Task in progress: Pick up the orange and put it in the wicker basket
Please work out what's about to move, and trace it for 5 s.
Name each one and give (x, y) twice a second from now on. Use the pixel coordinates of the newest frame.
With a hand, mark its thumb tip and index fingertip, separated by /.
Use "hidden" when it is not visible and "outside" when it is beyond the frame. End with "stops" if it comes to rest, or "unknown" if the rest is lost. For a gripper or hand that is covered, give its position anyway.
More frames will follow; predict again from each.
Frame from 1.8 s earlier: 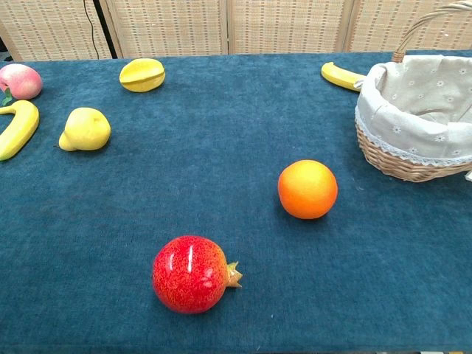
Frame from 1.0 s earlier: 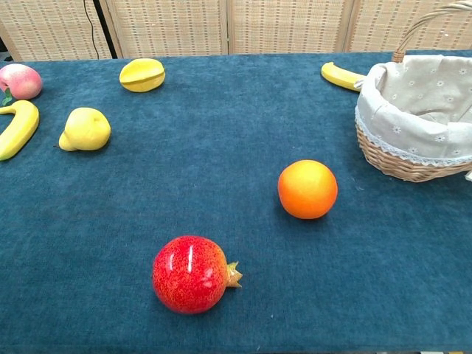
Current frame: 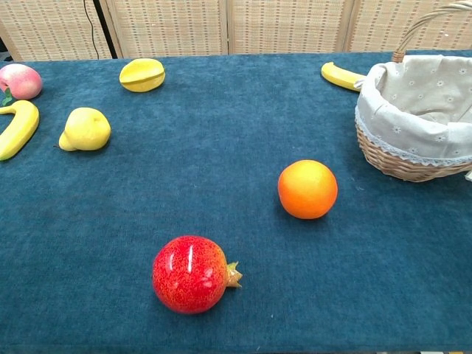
orange: (308, 190) (308, 190) (308, 190) (308, 190) (308, 190) (304, 192) (305, 192) (307, 195) (314, 197) (335, 181) (360, 163)
five-fingered robot hand: outside (471, 249)/(407, 153) (433, 241)/(364, 146) (400, 234)/(329, 142) (385, 243)/(323, 157) (365, 251)/(304, 159) (355, 256)/(297, 162) (339, 256)/(286, 168) (318, 244)/(284, 181) (325, 221)/(301, 170) (347, 214)/(314, 152)

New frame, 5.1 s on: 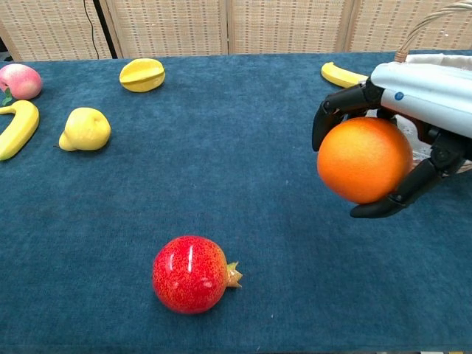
orange: (365, 160) (364, 123) (374, 88) (390, 63) (414, 54) (451, 42) (469, 34) (448, 83) (441, 121) (455, 124) (453, 125)
five-fingered robot hand: (352, 214)/(316, 149) (351, 173)/(318, 117) (361, 137)/(329, 85) (376, 113)/(344, 62) (398, 107)/(363, 55) (439, 94)/(405, 42) (467, 78)/(451, 30) (471, 68)/(439, 17) (471, 63)/(423, 9) outside outside

